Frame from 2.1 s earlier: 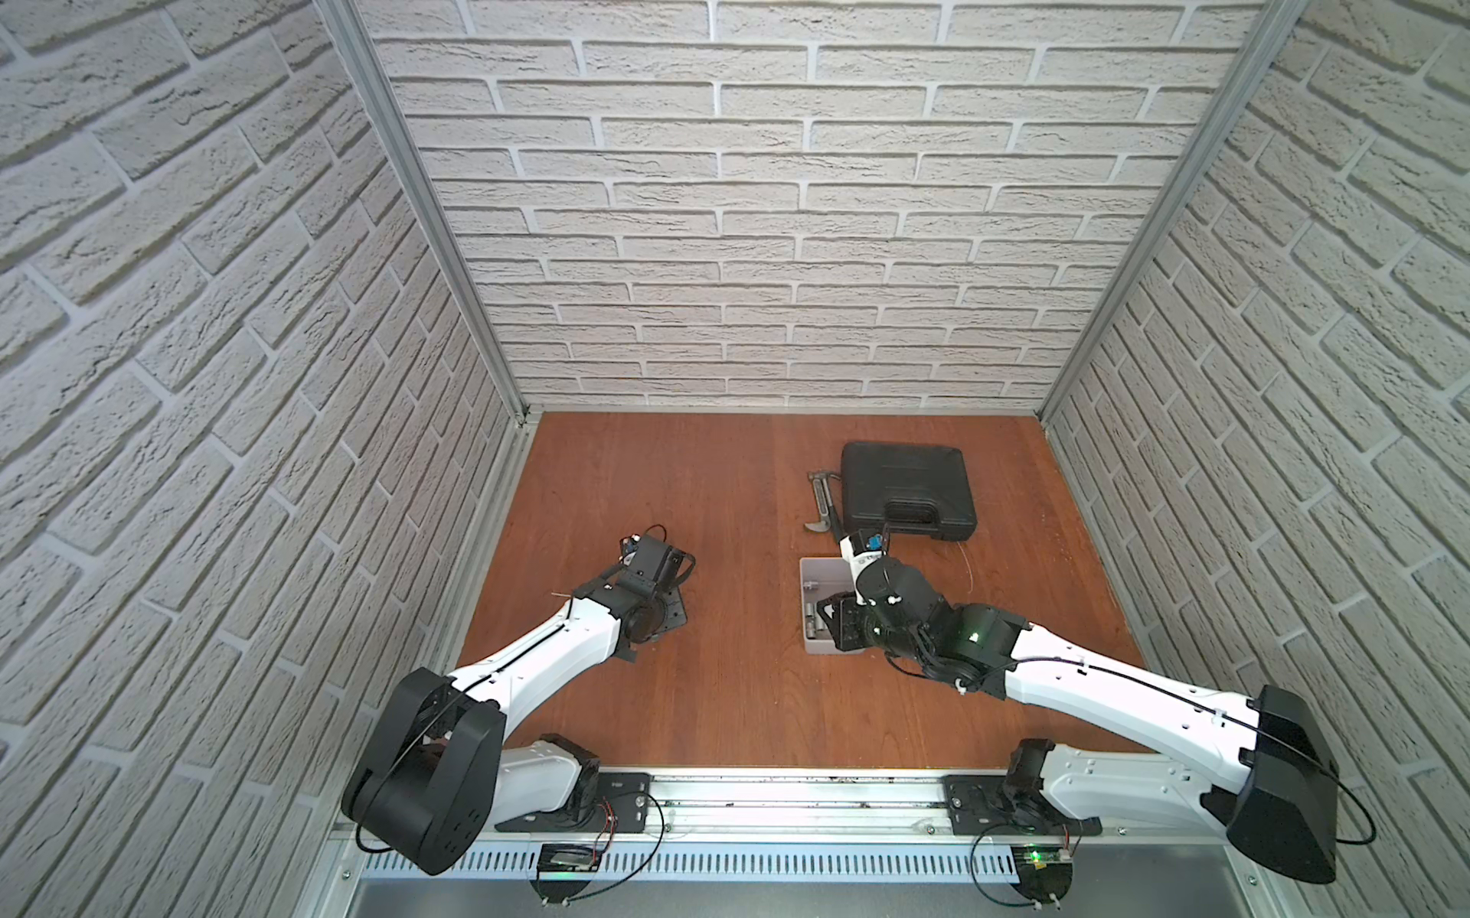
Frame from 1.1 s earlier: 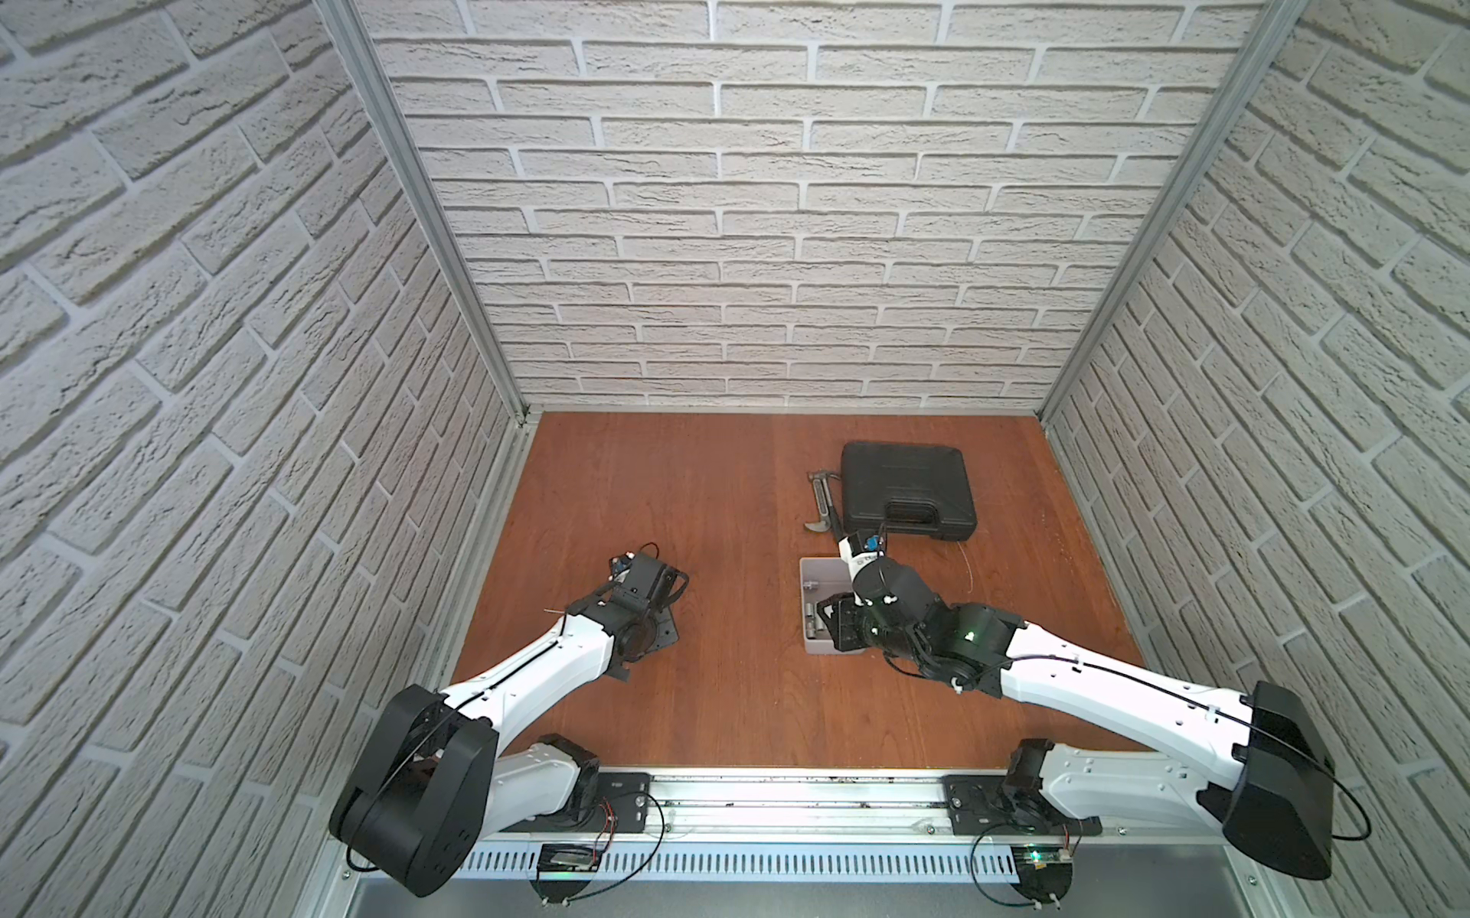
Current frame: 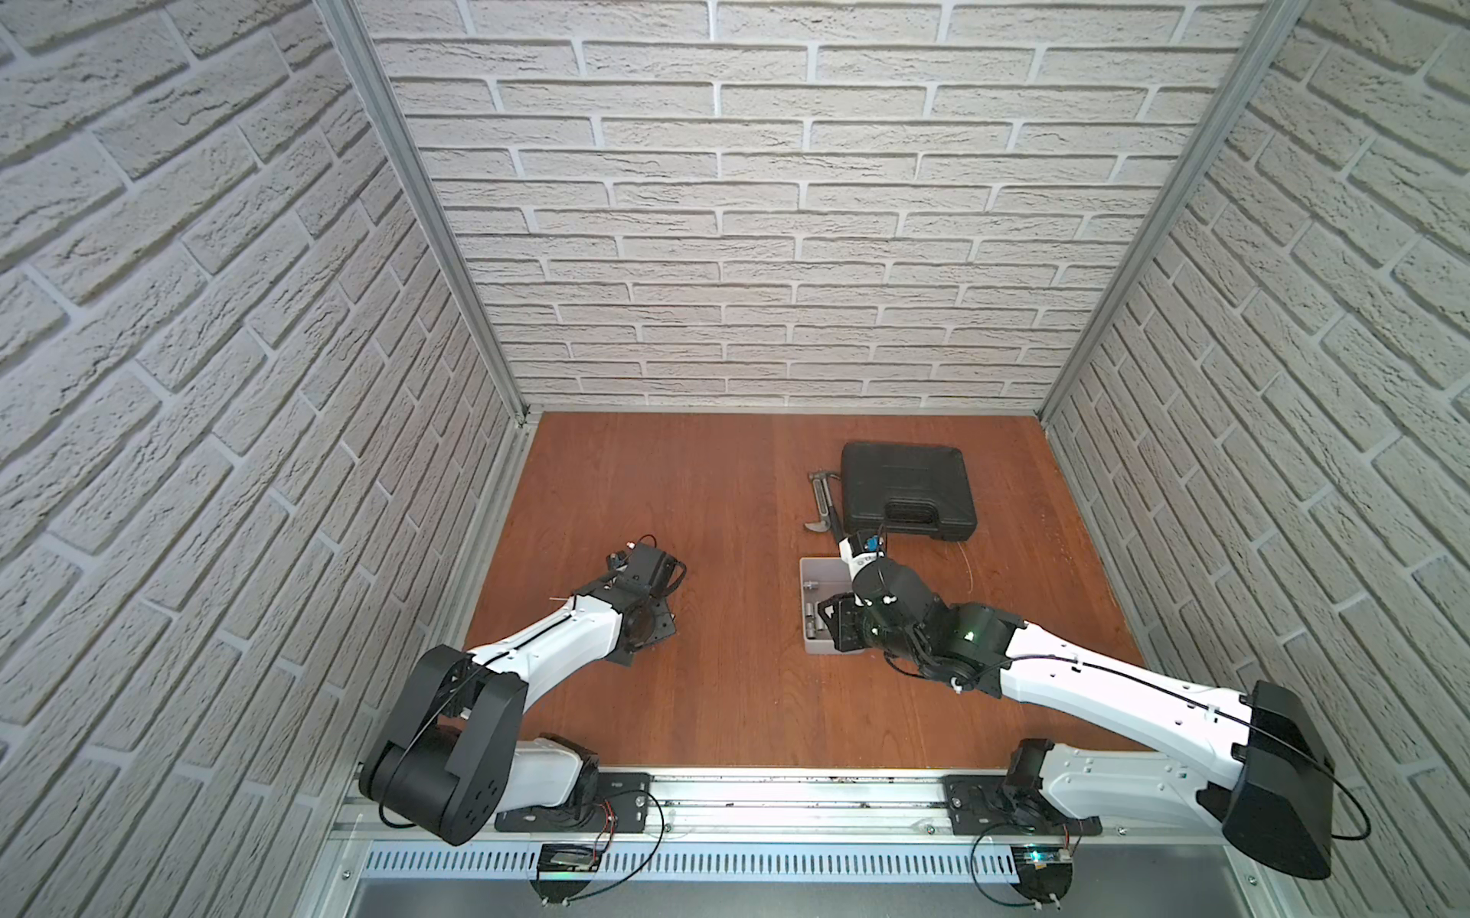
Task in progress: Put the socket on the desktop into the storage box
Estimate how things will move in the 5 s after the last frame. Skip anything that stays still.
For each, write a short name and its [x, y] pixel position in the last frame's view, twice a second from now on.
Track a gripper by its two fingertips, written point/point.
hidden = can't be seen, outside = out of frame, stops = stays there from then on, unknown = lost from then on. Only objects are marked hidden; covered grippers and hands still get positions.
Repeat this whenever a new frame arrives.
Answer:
robot's left gripper: [637, 634]/[653, 627] [639, 634]/[653, 627] [641, 633]/[650, 629] [636, 636]/[644, 632] [661, 590]/[670, 587] [706, 572]/[714, 570] [732, 578]/[740, 576] [780, 565]/[788, 565] [824, 582]/[832, 582] [831, 593]/[839, 593] [829, 596]/[837, 597]
robot's right gripper: [819, 609]/[833, 607] [820, 608]/[834, 606] [822, 608]/[836, 606] [823, 608]/[838, 607] [824, 607]/[838, 606] [842, 601]/[856, 600] [887, 604]/[902, 607] [901, 608]/[916, 612] [891, 612]/[905, 616] [882, 617]/[895, 619] [877, 620]/[891, 622]

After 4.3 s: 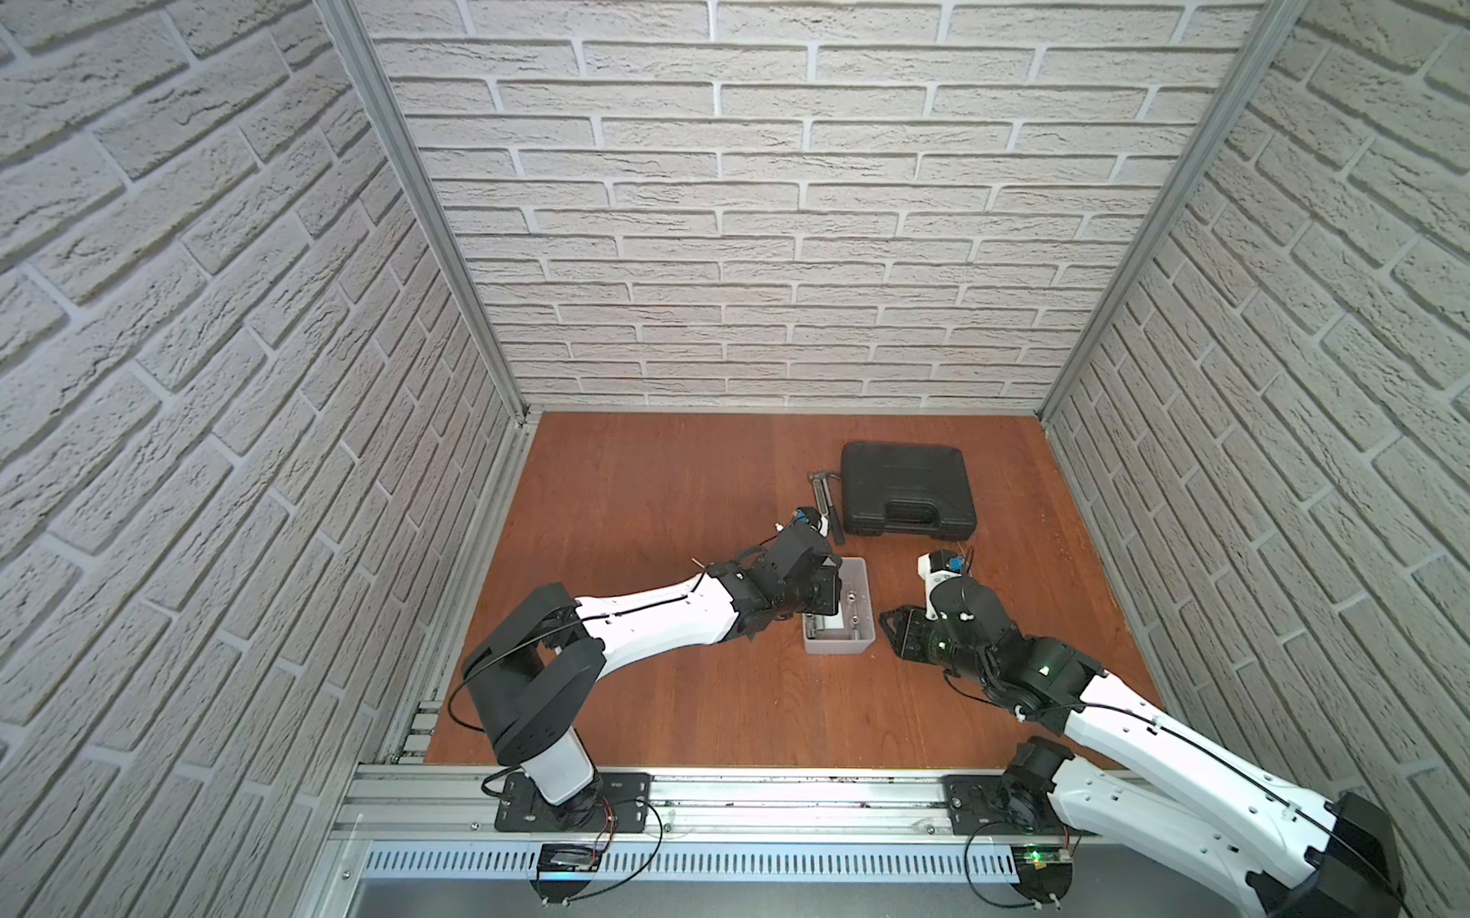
robot's left gripper: [833, 585]/[841, 586] [829, 596]/[838, 597] [829, 599]/[837, 599] [831, 601]/[843, 602] [820, 583]/[845, 586] [713, 577]/[741, 577] [642, 645]/[671, 635] [648, 639]/[675, 627] [648, 631]/[679, 619] [644, 632]/[673, 621] [653, 624]/[676, 615]
robot's right gripper: [881, 618]/[894, 621] [880, 617]/[894, 620] [875, 617]/[889, 619] [876, 613]/[890, 615] [875, 614]/[888, 615] [849, 610]/[862, 611] [808, 609]/[822, 607] stops

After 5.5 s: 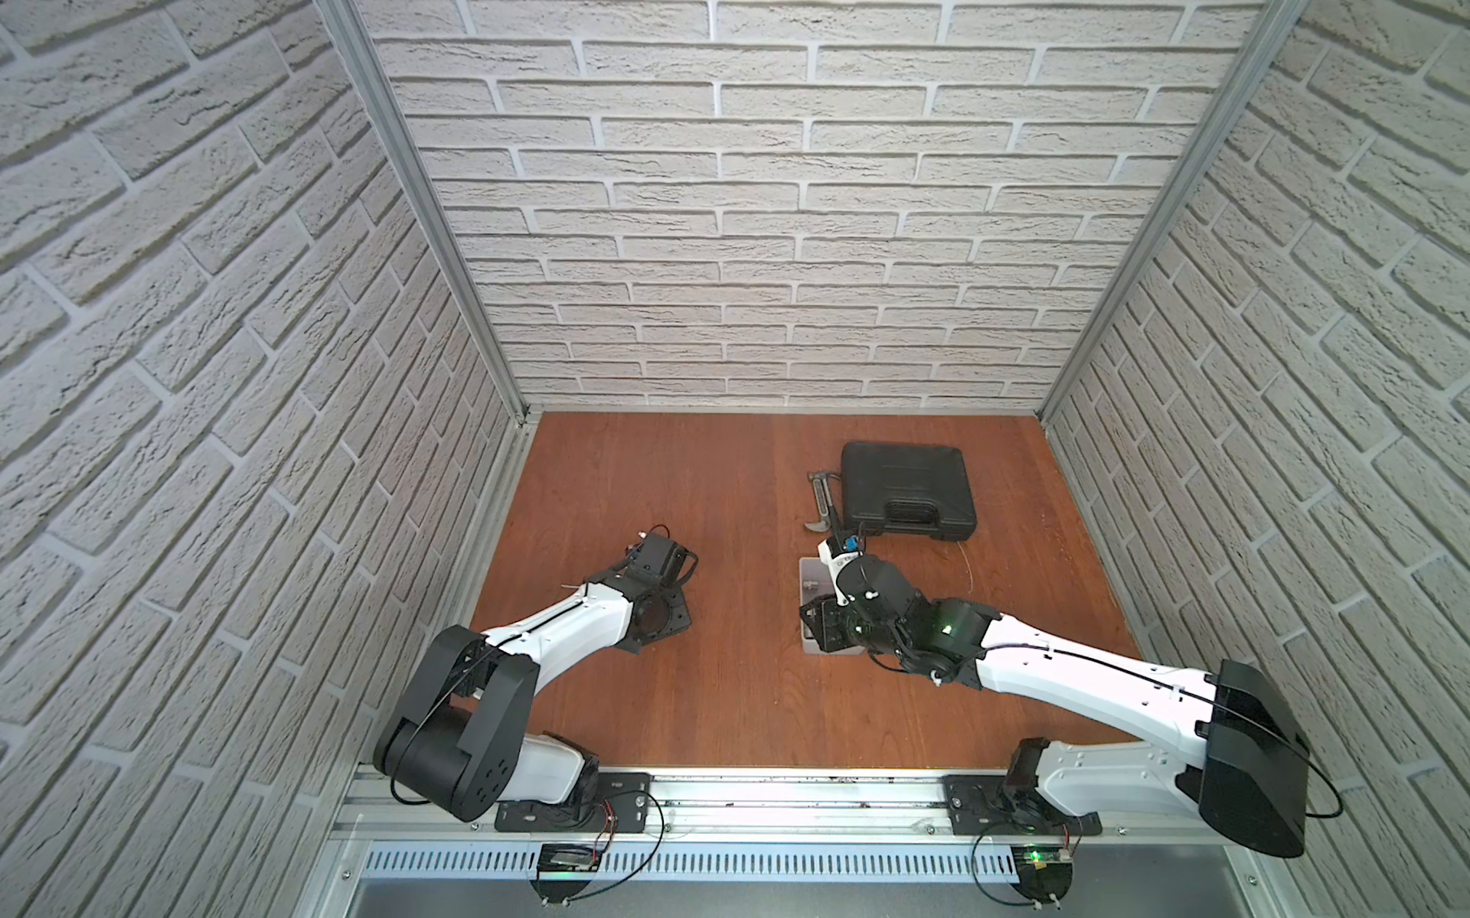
robot's left gripper: [657, 627]/[677, 619] [659, 625]/[678, 618] [666, 620]/[679, 615] [670, 620]/[684, 616] [674, 621]/[685, 618] [686, 606]/[697, 603] [685, 605]/[695, 601] [704, 588]/[712, 584] [734, 590]/[743, 587] [778, 582]/[787, 581] [831, 588]/[841, 588]
robot's right gripper: [800, 613]/[815, 610] [803, 612]/[818, 609] [806, 612]/[820, 609] [813, 608]/[827, 606] [824, 601]/[838, 600] [839, 599]/[853, 599] [847, 594]/[860, 596] [859, 594]/[872, 596] [870, 592]/[883, 595] [878, 589]/[891, 592] [891, 591]/[904, 595]

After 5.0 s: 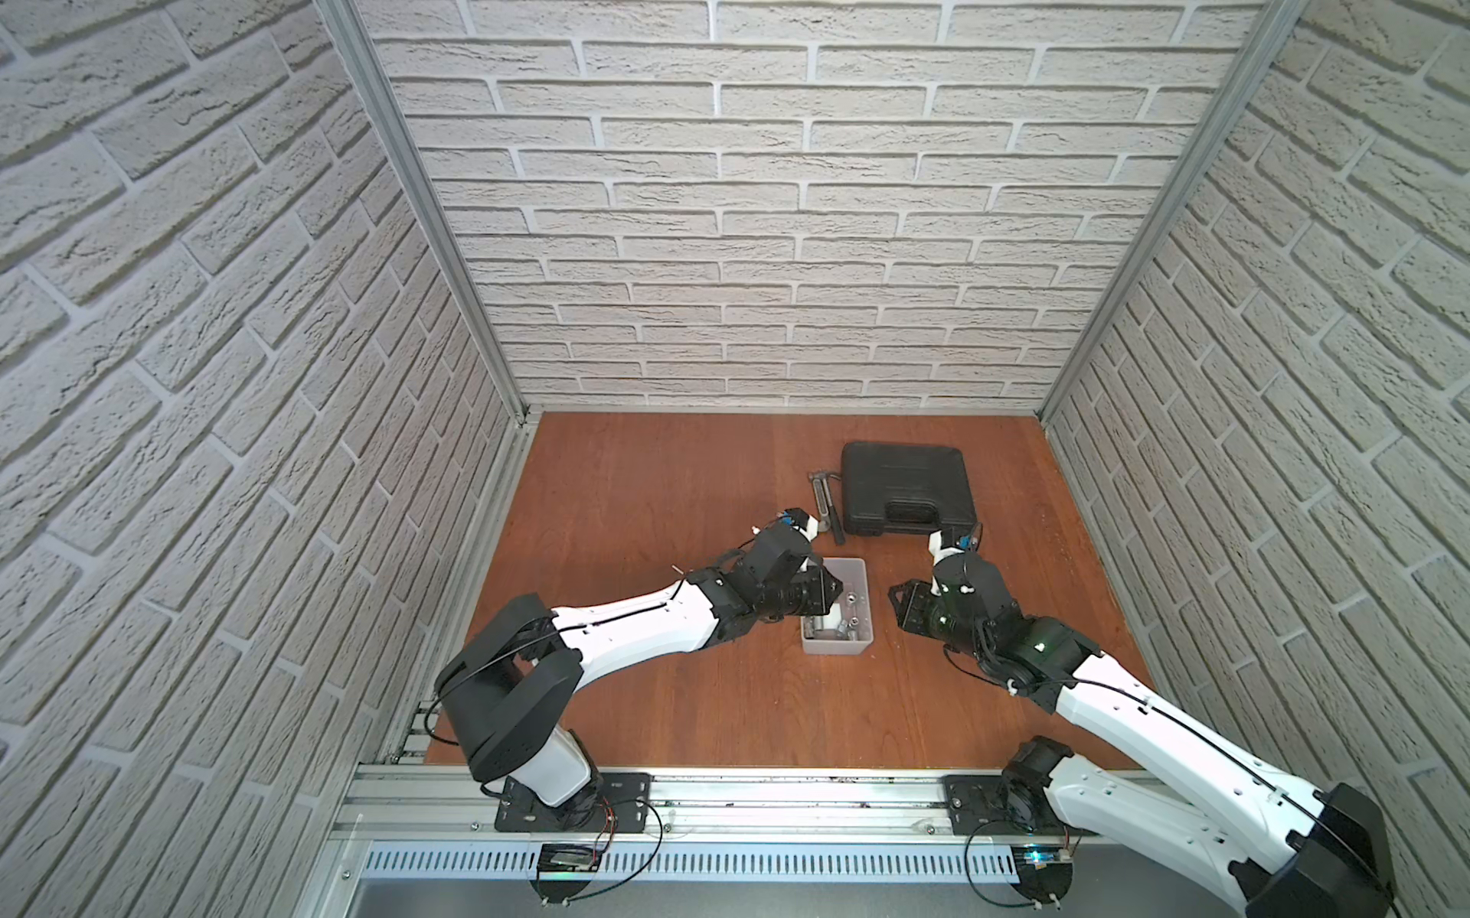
robot's left gripper: [831, 588]/[841, 588] [837, 598]/[848, 598] [829, 605]/[840, 606] [831, 606]/[842, 607] [830, 605]/[840, 606] [832, 597]/[842, 599] [827, 597]/[846, 601] [806, 544]/[846, 557] [564, 478]/[629, 466] [496, 564]/[551, 543] [543, 547]/[597, 540]
robot's right gripper: [891, 591]/[904, 595] [894, 596]/[907, 600] [894, 600]/[907, 604] [895, 598]/[908, 602] [896, 599]/[908, 603] [896, 599]/[909, 603] [895, 598]/[911, 604] [916, 569]/[947, 577] [957, 552]/[1021, 566] [992, 559]/[1050, 581] [937, 524]/[991, 525]

